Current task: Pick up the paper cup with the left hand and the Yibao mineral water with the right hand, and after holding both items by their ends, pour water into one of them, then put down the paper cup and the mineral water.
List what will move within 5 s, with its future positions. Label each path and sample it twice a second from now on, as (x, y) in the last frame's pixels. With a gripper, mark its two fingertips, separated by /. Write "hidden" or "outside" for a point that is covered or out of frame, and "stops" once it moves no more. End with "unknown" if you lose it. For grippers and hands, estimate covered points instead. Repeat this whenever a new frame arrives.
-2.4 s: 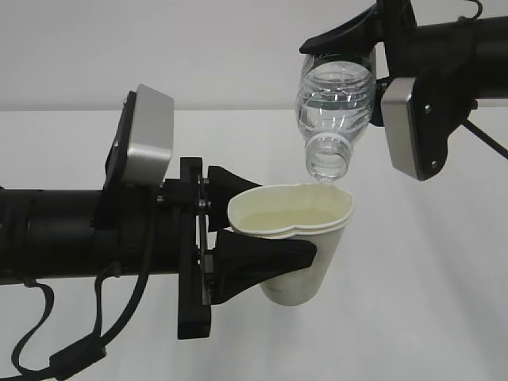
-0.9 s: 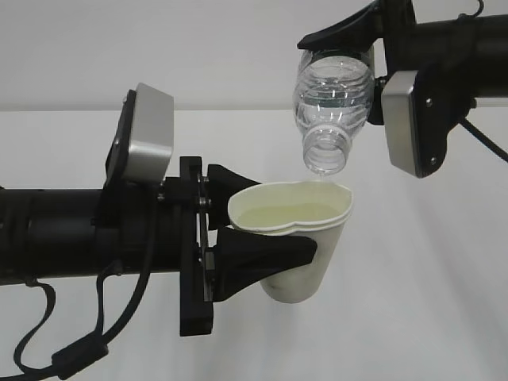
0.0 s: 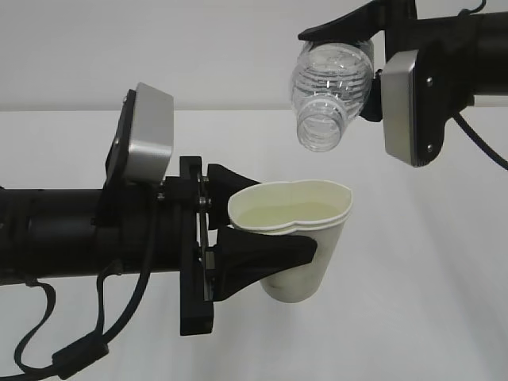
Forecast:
clear water bottle with green label: (333, 84) (333, 72) (332, 58) (332, 45) (333, 32) (335, 23) (337, 18) (339, 15) (340, 13) (342, 12) (344, 12)
robot's left gripper: (304, 204)/(318, 241) (304, 204)/(318, 241) (301, 206)/(316, 242) (299, 208)/(313, 243) (299, 208)/(313, 243) (299, 208)/(313, 243) (299, 209)/(313, 245) (299, 209)/(313, 245) (299, 210)/(313, 246) stops
robot's right gripper: (307, 84)/(300, 36) (306, 80)/(302, 30) (304, 80)/(304, 29) (302, 73)/(308, 21) (300, 71)/(309, 21) (299, 70)/(311, 22) (298, 69)/(312, 24) (297, 67)/(313, 26) (296, 66)/(314, 28) (296, 64)/(315, 30) (296, 62)/(316, 32)

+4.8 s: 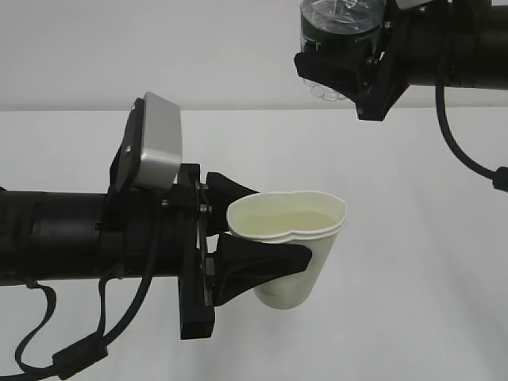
clear water bottle with green label: (343, 12) (346, 11) (351, 12) (362, 13) (374, 16) (385, 18) (397, 21) (409, 25) (417, 28) (423, 30) (437, 25)
robot's right gripper: (296, 63)/(316, 31) (296, 61)/(317, 34) (302, 61)/(325, 39) (314, 64)/(339, 44) (333, 67)/(360, 48) (343, 68)/(371, 51) (355, 70)/(385, 54) (368, 72)/(399, 57) (376, 72)/(409, 59) (384, 73)/(418, 61) (395, 57)/(430, 46)

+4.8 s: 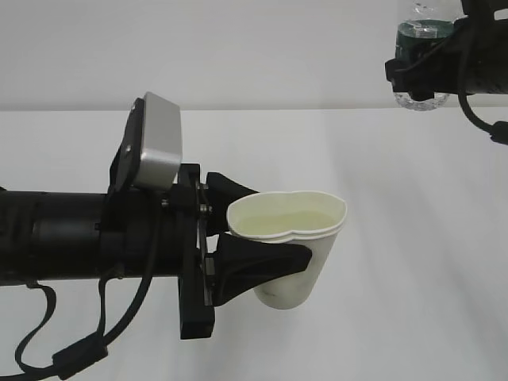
white paper cup: (287, 243) (287, 242) (287, 242) (287, 241) (287, 241) (287, 241) (287, 241) (287, 240) (287, 239) (286, 238) (284, 223)
clear water bottle with green label: (427, 31) (452, 15) (476, 14) (479, 40) (477, 57) (479, 76) (483, 95) (492, 105) (500, 104) stops
robot's left gripper: (299, 213)/(313, 250) (299, 213)/(313, 250) (299, 213)/(313, 249) (299, 213)/(313, 249) (299, 213)/(313, 249) (299, 213)/(313, 249) (298, 212)/(313, 248) (298, 211)/(313, 247) (298, 211)/(313, 247) (298, 210)/(313, 245) (294, 193)/(311, 224)
robot's right gripper: (385, 73)/(418, 61) (428, 34)/(464, 25) (430, 53)/(465, 44) (434, 77)/(467, 69) (430, 94)/(463, 85) (427, 106)/(459, 98) (429, 140)/(461, 133) (449, 133)/(483, 128) (461, 131)/(495, 123) stops

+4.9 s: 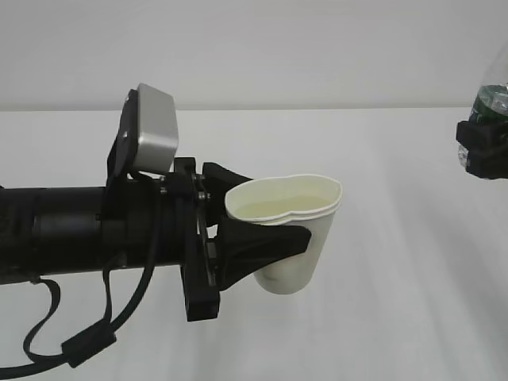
white paper cup: (285, 227) (280, 210) (270, 187) (251, 165) (220, 142) (187, 126) (164, 117) (140, 108) (119, 103) (102, 101) (85, 99)
robot's left gripper: (295, 198)/(311, 230) (288, 182)/(306, 210) (275, 160)/(296, 185) (255, 139)/(276, 160) (222, 119)/(244, 135) (187, 102)/(209, 115) (161, 94)/(184, 104) (135, 86)/(158, 95) (113, 80)/(136, 87) (95, 78)/(119, 84) (74, 77)/(99, 81)

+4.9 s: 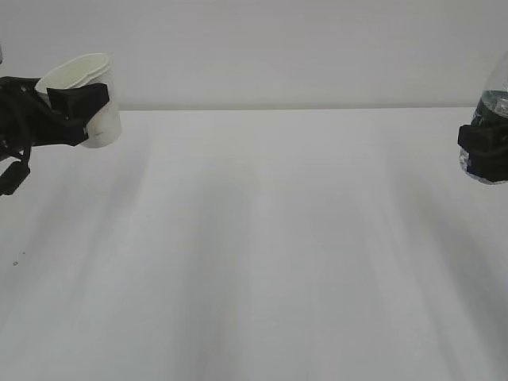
white paper cup: (87, 99) (76, 97) (65, 98) (66, 111) (69, 125) (71, 130) (76, 136) (80, 144) (84, 151) (90, 165) (96, 183)
robot's left gripper: (77, 77)/(102, 82) (65, 74)/(90, 78) (54, 77)/(80, 80) (53, 88)/(79, 90) (62, 107)/(86, 109) (62, 110)/(87, 112) (69, 119)/(92, 121) (71, 121)/(94, 123) (78, 135)/(100, 137) (84, 143)/(106, 145) (90, 168)/(112, 170)

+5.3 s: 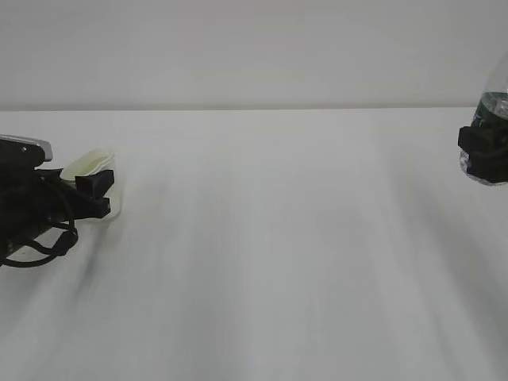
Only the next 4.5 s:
robot's left gripper: (90, 168)/(111, 171) (90, 168)/(112, 171) (90, 168)/(112, 172) (88, 168)/(110, 171) (87, 168)/(110, 171) (85, 167)/(111, 171) (83, 167)/(113, 171) (82, 167)/(113, 172) (85, 179)/(115, 183) (84, 179)/(116, 183)

